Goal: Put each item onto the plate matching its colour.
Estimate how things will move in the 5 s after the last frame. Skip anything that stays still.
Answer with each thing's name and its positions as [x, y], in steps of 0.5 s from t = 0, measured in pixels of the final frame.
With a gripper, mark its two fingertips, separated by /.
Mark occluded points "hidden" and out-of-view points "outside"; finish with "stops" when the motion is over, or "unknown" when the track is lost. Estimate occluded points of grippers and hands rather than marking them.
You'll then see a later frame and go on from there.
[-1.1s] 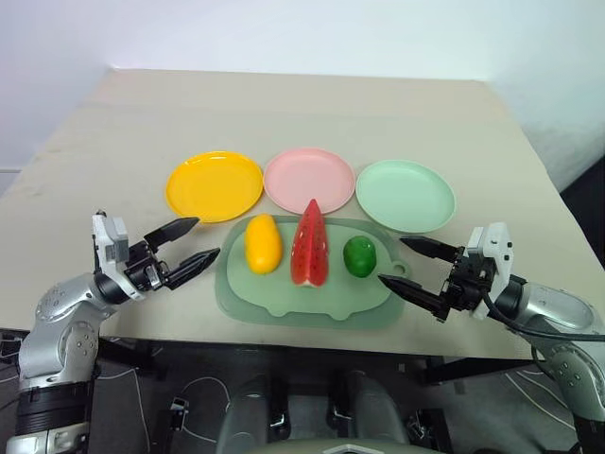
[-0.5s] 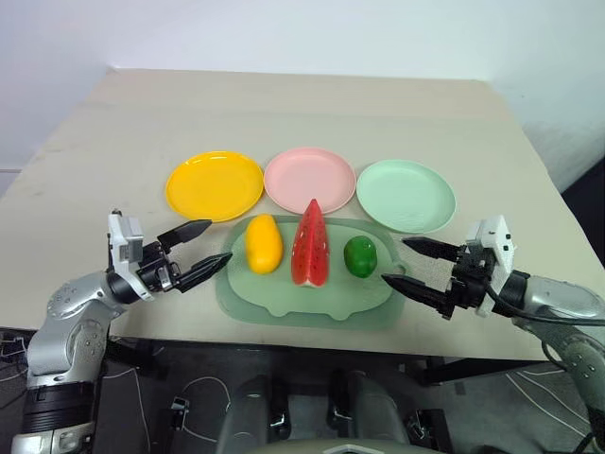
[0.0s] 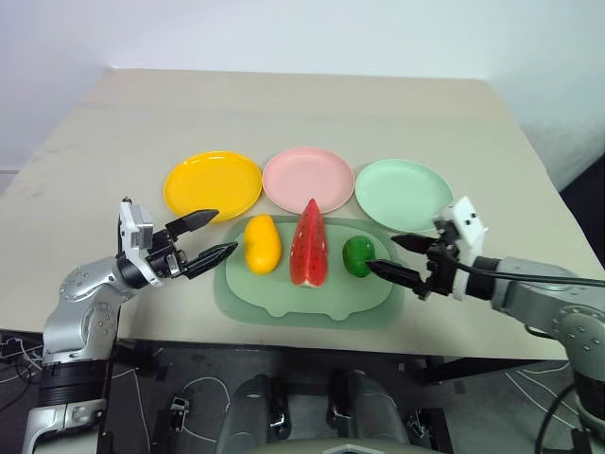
green lime: [359, 256] [357, 253] [357, 246] [373, 224] [398, 184] [401, 181] [395, 180] [387, 178] [385, 178] stops
yellow mango: [263, 244] [260, 244] [256, 245] [256, 245] [256, 245] [256, 245] [255, 245] [252, 246] stops
left gripper: [219, 211]/[238, 243] [226, 209]/[245, 240] [226, 210]/[246, 240] [223, 208]/[242, 240] [226, 205]/[244, 241] [231, 203]/[249, 239] [231, 202]/[250, 237] [225, 208]/[244, 240] [228, 209]/[247, 241] [234, 206]/[254, 237] [233, 206]/[254, 237]
right gripper: [389, 237]/[365, 263] [376, 244]/[349, 261] [370, 244]/[343, 257] [385, 226]/[363, 237] [410, 189]/[386, 199] [414, 189]/[387, 201] [423, 194]/[391, 206] [371, 198]/[341, 209] [313, 209]/[291, 220] [308, 234]/[288, 246] [308, 237]/[289, 254]

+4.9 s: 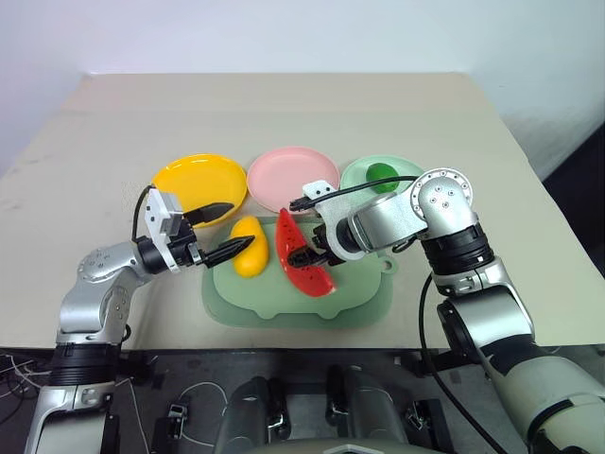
red watermelon slice: [302, 256] [308, 223] [293, 157] [292, 162] [292, 168] [292, 171] [295, 171] [302, 172] stops
yellow mango: [248, 247] [248, 247] [248, 247] [248, 247] [248, 247] [248, 247] [251, 245] [256, 244] [260, 244] [271, 228] [232, 192]
left gripper: [234, 205]/[255, 236] [230, 208]/[251, 238] [223, 210]/[245, 240] [223, 209]/[245, 239] [223, 208]/[246, 237] [219, 209]/[243, 238] [203, 216]/[232, 243] [209, 228]/[239, 240] [242, 236]/[271, 244] [261, 233]/[288, 237] [219, 198]/[251, 201]
right gripper: [306, 243]/[287, 260] [313, 214]/[296, 228] [299, 155]/[284, 164] [316, 142]/[295, 154] [333, 130]/[307, 145] [349, 133]/[319, 156] [337, 201]/[315, 235] [343, 200]/[320, 234] [345, 197]/[321, 229] [351, 195]/[326, 227] [350, 200]/[326, 232]

